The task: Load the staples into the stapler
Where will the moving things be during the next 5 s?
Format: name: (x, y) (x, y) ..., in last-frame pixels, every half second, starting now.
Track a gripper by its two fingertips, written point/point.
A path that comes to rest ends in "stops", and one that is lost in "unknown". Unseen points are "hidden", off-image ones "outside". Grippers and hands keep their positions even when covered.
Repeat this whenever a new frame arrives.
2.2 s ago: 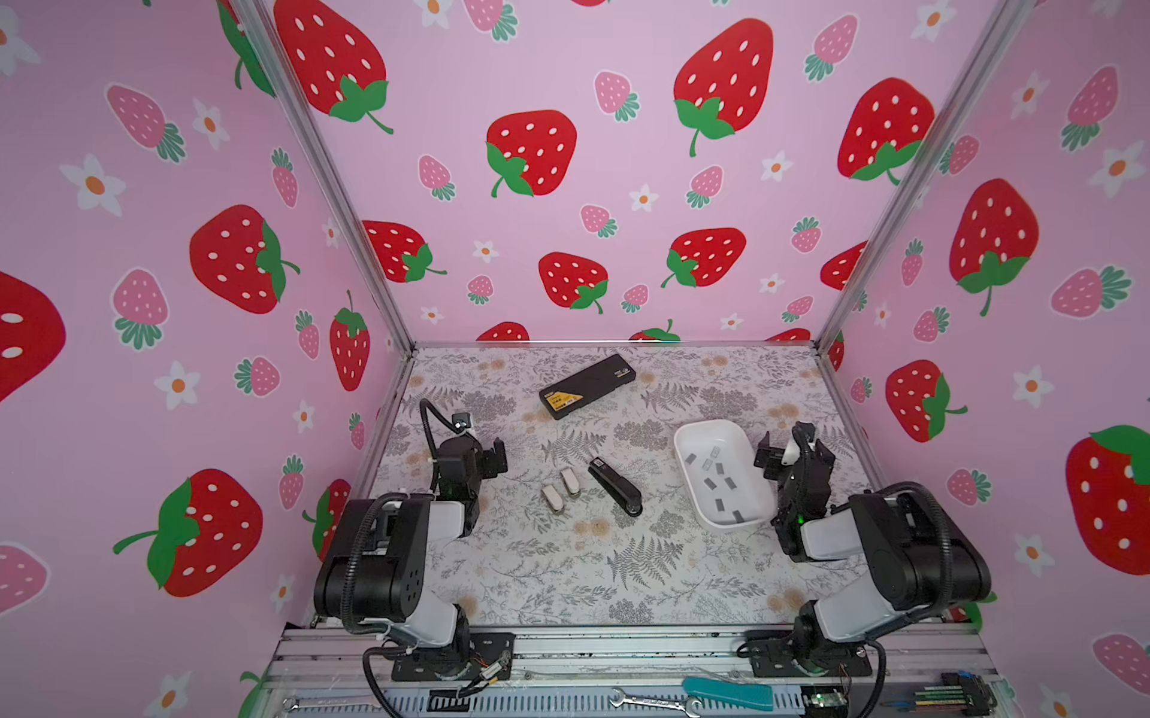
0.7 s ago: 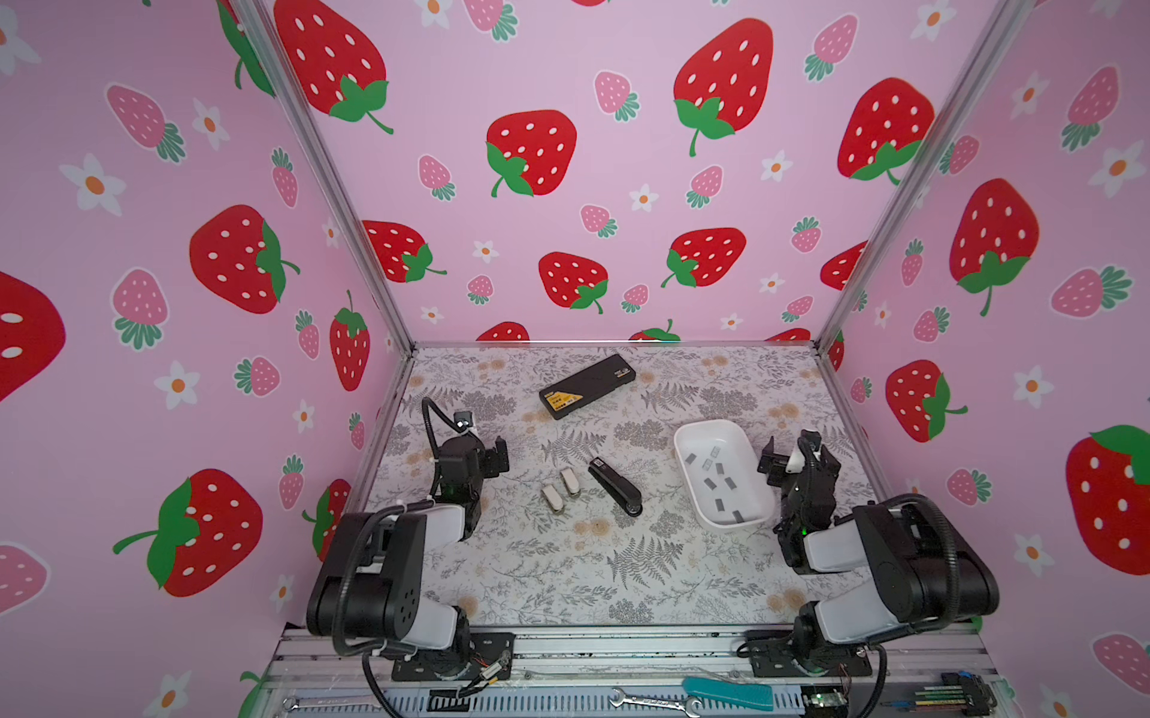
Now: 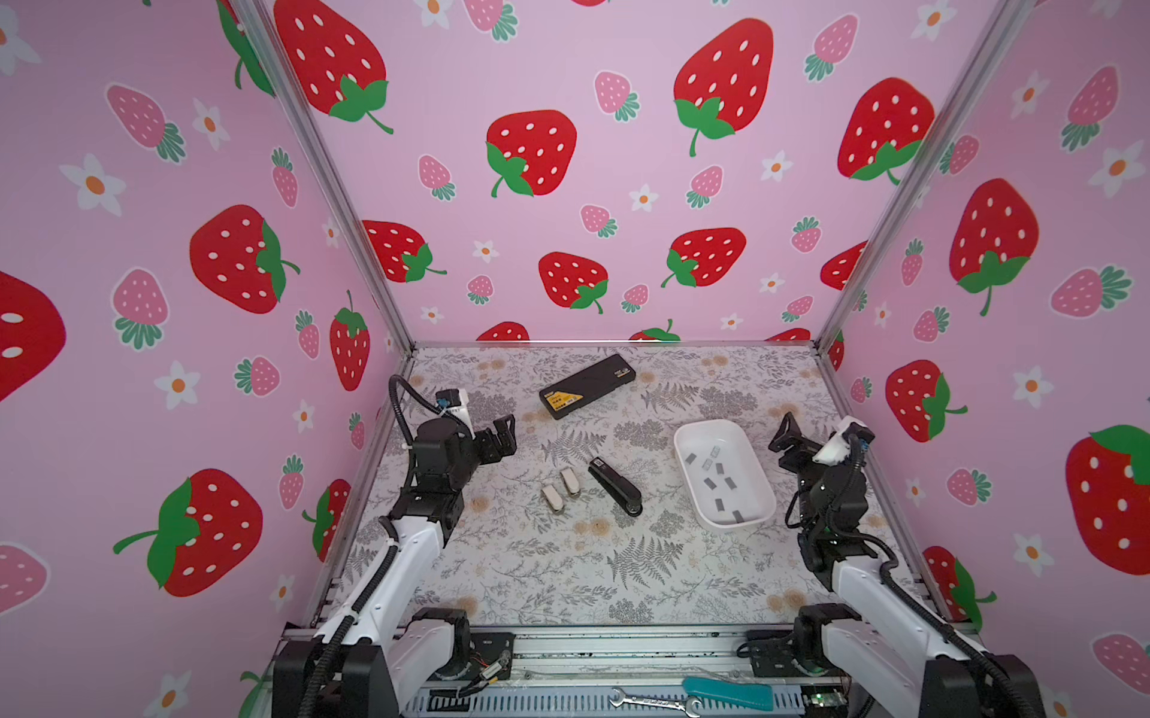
black stapler: (615, 486) (615, 486) (615, 486) (615, 486) (615, 486) (614, 487) (613, 489) (613, 490) (615, 477) (615, 451) (593, 477)
left gripper: (496, 420)/(512, 415) (530, 416)/(545, 409) (565, 433)/(567, 447) (602, 459)/(590, 493) (616, 475)/(596, 502) (620, 484)/(601, 504) (619, 486)/(603, 502) (618, 488)/(606, 501) (617, 475)/(608, 487) (615, 447)/(611, 461) (593, 472)/(595, 486)
right gripper: (789, 413)/(828, 431) (767, 407)/(813, 414) (753, 419)/(799, 415) (746, 420)/(792, 412) (743, 420)/(790, 412) (741, 420)/(786, 413) (739, 421)/(784, 414) (737, 422)/(782, 415) (736, 421)/(779, 413) (733, 420)/(774, 409) (688, 422)/(726, 398)

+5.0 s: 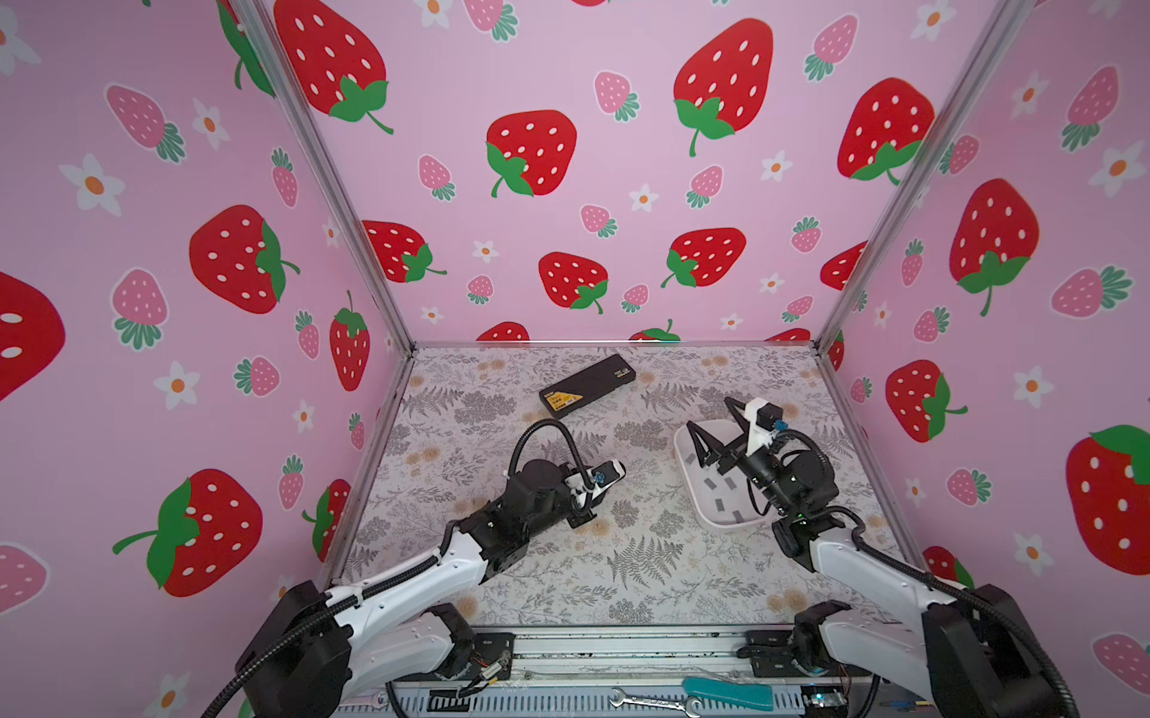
black stapler: (593, 477) (594, 456) (606, 431) (610, 449) (612, 443) (610, 436) (612, 432) (619, 434) (620, 434) stops
left gripper: (593, 472)/(595, 486) (590, 452)/(594, 466) (601, 426)/(605, 441) (606, 443)/(610, 458) (607, 439)/(611, 453) (603, 434)/(607, 448) (605, 430)/(608, 444) (611, 430)/(615, 445) (613, 431)/(616, 445) (609, 431)/(613, 445) (603, 426)/(606, 441)
right gripper: (688, 422)/(726, 398) (667, 442)/(697, 412) (660, 441)/(689, 413) (645, 436)/(670, 410) (638, 433)/(663, 411) (632, 425)/(650, 412) (632, 422)/(643, 416) (640, 426)/(647, 421) (643, 427)/(650, 422) (662, 422)/(669, 415) (683, 415)/(693, 407)

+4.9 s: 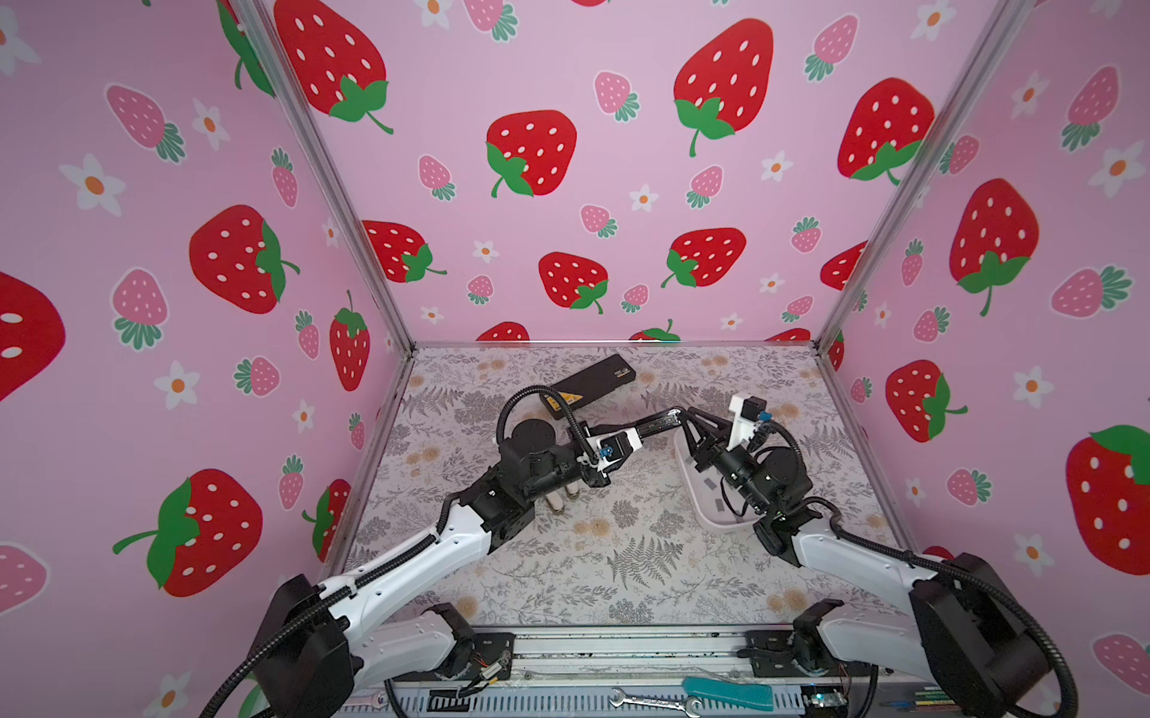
black stapler: (638, 429) (602, 445) (598, 475) (602, 499) (602, 498) (601, 495) (599, 494) (602, 496) (607, 501) (616, 503) (622, 488)
left gripper: (606, 431)/(609, 445) (596, 439)/(597, 453) (597, 467)/(595, 482) (602, 490)/(597, 504) (600, 489)/(595, 504) (590, 486)/(586, 501) (582, 485)/(580, 499) (568, 487)/(566, 501) (550, 490)/(548, 504) (546, 490)/(544, 504) (548, 465)/(550, 481)
right gripper: (681, 416)/(688, 407) (679, 440)/(693, 425) (661, 482)/(669, 460) (639, 515)/(639, 493) (627, 512)/(629, 495) (621, 504)/(622, 493) (616, 500)/(617, 489) (625, 503)/(626, 492) (641, 510)/(643, 499) (656, 512)/(658, 501) (668, 504)/(672, 494)

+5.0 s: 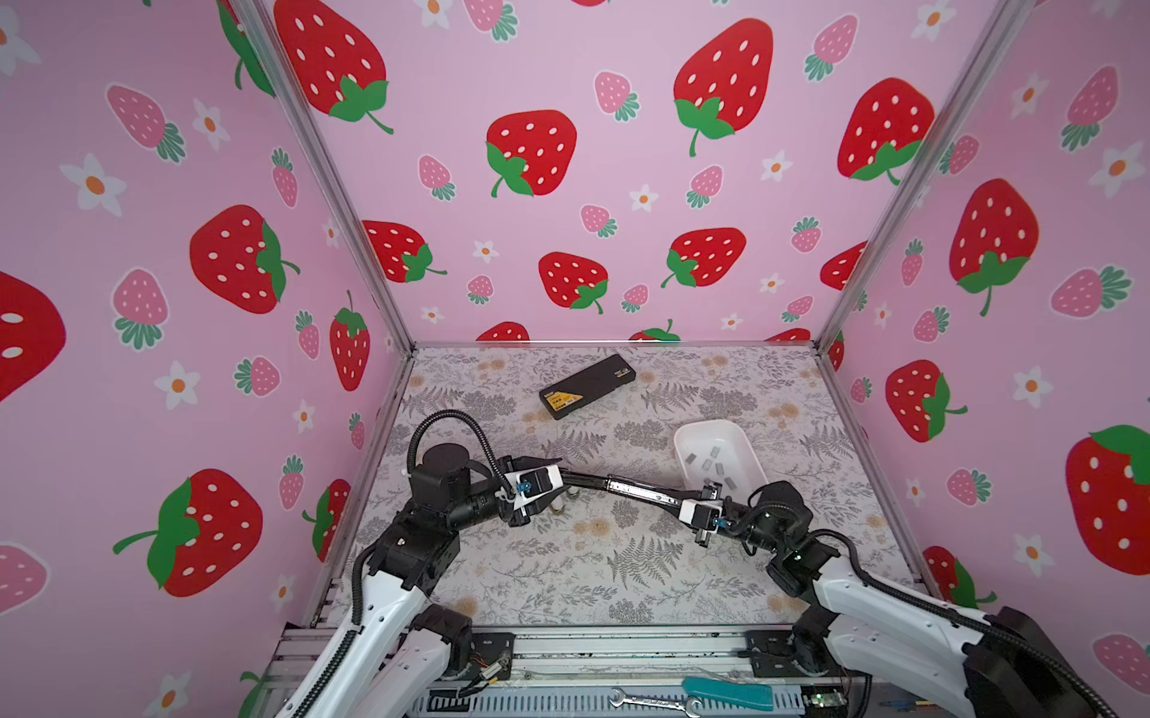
black stapler: (622, 488) (622, 482) (620, 478) (617, 469) (631, 446) (668, 425) (639, 437) (612, 450) (606, 457) (613, 452) (620, 449)
left gripper: (548, 465)/(550, 481) (548, 451)/(546, 479) (537, 434)/(538, 467) (509, 429)/(519, 447) (493, 451)/(506, 447) (500, 470)/(510, 461) (486, 460)/(506, 449) (480, 453)/(503, 439) (489, 458)/(512, 446) stops
right gripper: (668, 504)/(672, 494) (667, 502)/(672, 491) (667, 501)/(673, 490) (668, 494)/(674, 483) (677, 479)/(685, 468) (703, 470)/(713, 460) (662, 465)/(673, 456) (630, 472)/(640, 463) stops

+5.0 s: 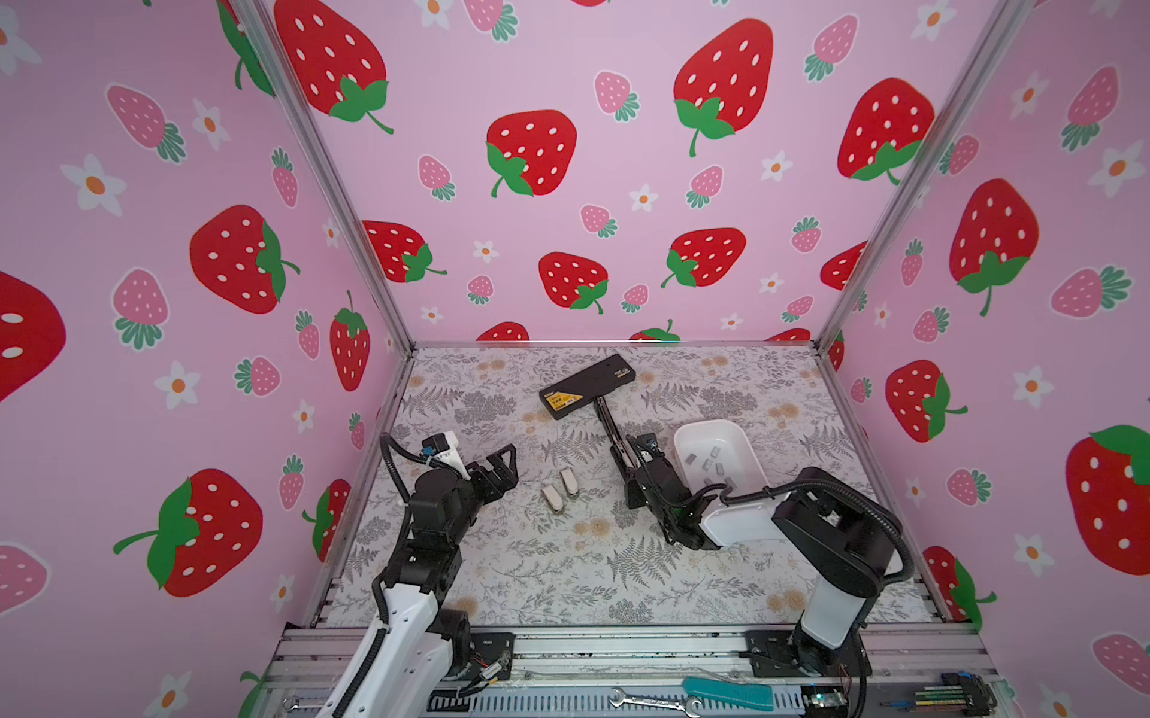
left gripper: (489, 458)/(512, 445) (489, 458)/(513, 445) (493, 457)/(519, 445) (502, 444)/(529, 432) (528, 426)/(557, 425) (571, 430)/(589, 462) (585, 461)/(572, 508) (580, 473)/(565, 505) (579, 476)/(561, 497) stops
right gripper: (627, 476)/(638, 470) (626, 476)/(641, 470) (624, 474)/(645, 467) (625, 466)/(650, 459) (638, 452)/(664, 446) (658, 441)/(683, 438) (672, 438)/(697, 438) (669, 439)/(695, 439) (665, 443)/(690, 443) stops

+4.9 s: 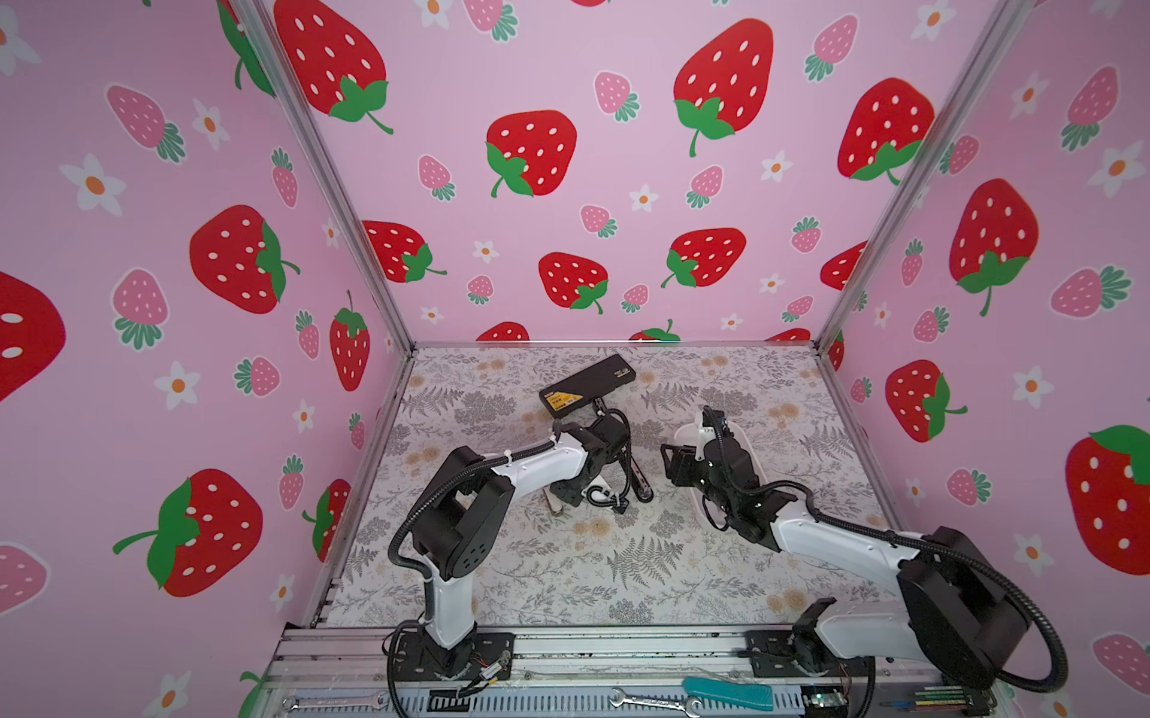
left gripper: (577, 479)/(564, 490) (577, 479)/(564, 488) (584, 468)/(571, 479) (591, 464)/(582, 477) (600, 462)/(593, 477) stops
right gripper: (661, 447)/(686, 447) (661, 447)/(686, 447) (665, 440)/(690, 442) (675, 436)/(694, 441) (646, 446)/(661, 444) (622, 463)/(629, 451) (613, 467)/(620, 452) (611, 467)/(618, 454) (607, 467)/(613, 456) stops

